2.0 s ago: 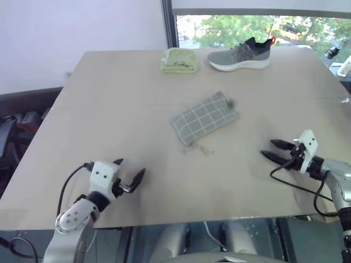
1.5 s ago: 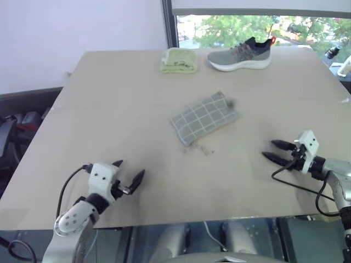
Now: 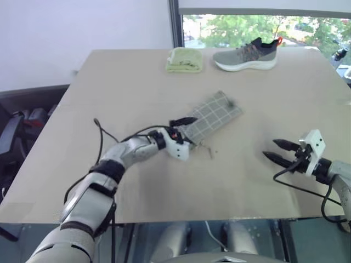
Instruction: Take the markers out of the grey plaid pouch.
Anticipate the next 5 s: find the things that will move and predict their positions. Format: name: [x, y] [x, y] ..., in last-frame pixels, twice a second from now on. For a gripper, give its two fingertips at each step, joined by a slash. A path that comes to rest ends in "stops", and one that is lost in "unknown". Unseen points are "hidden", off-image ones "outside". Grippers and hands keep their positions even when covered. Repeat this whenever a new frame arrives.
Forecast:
grey plaid pouch: [211, 118] [214, 118] [223, 125] [224, 128] [223, 131] [222, 131] [216, 128] stops
left gripper: [197, 118]/[195, 141] [204, 123]/[202, 128] [212, 130]/[210, 135] [214, 134]/[211, 138] [214, 139]/[212, 143] [212, 139]/[210, 143] [205, 134]/[203, 140] [208, 132]/[207, 137] [211, 130]/[211, 135] [210, 127]/[211, 133] [208, 125]/[210, 133]
right gripper: [273, 140]/[262, 152] [249, 140]/[240, 150] [219, 144]/[210, 158] [228, 142]/[226, 146] [256, 130]/[253, 133] [257, 132]/[253, 136] [240, 149]/[233, 158] [233, 139]/[226, 147] [225, 128]/[220, 136] [221, 125]/[218, 133] [215, 128]/[215, 135]

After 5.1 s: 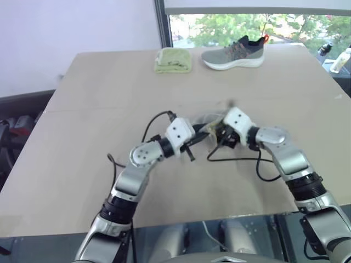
grey plaid pouch: [216, 126] [218, 125] [223, 129] [222, 135] [224, 130] [217, 122] [218, 121] [226, 126] [231, 137] [236, 148] [235, 152]
green highlighter: hidden hidden hidden [242, 125] [247, 122] [282, 113] [285, 125] hidden hidden hidden hidden
left gripper: [207, 125]/[210, 133] [210, 128]/[213, 136] [214, 125]/[218, 133] [207, 144]/[208, 148] [204, 135]/[206, 140] [191, 132]/[194, 137] [192, 131]/[196, 135] [203, 133]/[206, 138] [213, 143]/[215, 147] [223, 153]/[225, 157] [225, 156]/[227, 159]
right gripper: [213, 128]/[214, 136] [214, 128]/[214, 136] [218, 127]/[217, 135] [231, 129]/[229, 134] [234, 127]/[230, 133] [269, 114]/[263, 122] [262, 118]/[253, 130] [216, 127]/[213, 133] [221, 138]/[221, 144] [227, 149]/[230, 155] [226, 152]/[230, 159]

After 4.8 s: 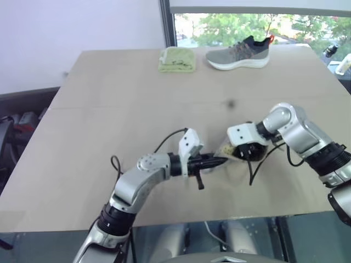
grey plaid pouch: [237, 153] [233, 150] [231, 141] [229, 136] [227, 133] [225, 129] [221, 126] [211, 112] [211, 104] [211, 100] [217, 113]
black marker with red cap: hidden hidden hidden hidden [234, 139] [230, 138] [222, 135] [217, 82] [235, 60] [240, 54] [235, 58]
left gripper: [227, 157]/[228, 159] [222, 154]/[223, 157] [211, 145]/[214, 148] [205, 142]/[207, 145] [200, 140]/[201, 144] [196, 138]/[197, 142] [191, 135]/[193, 139] [182, 126]/[183, 130] [178, 120]/[180, 123] [178, 115]/[180, 118] [187, 111]/[189, 115]
right gripper: [227, 153]/[232, 160] [224, 150]/[228, 156] [223, 139]/[224, 144] [220, 136]/[220, 140] [217, 136]/[217, 140] [216, 134]/[216, 139] [214, 131]/[215, 137] [214, 78]/[212, 83] [234, 51]/[231, 55] [241, 45]/[237, 50] [237, 50]/[232, 55]

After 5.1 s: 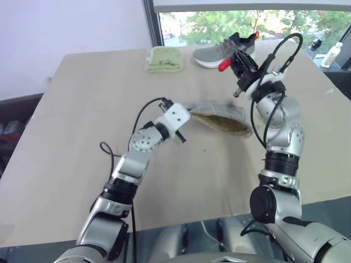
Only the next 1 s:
grey plaid pouch: [218, 117] [184, 111] [149, 122]
black marker with red cap: [234, 59] [252, 89] [268, 134]
left gripper: [189, 111]/[191, 114] [154, 117]/[156, 120] [122, 139]/[124, 142]
right gripper: [236, 51]/[231, 56] [251, 83]/[250, 88] [256, 123]/[256, 130]

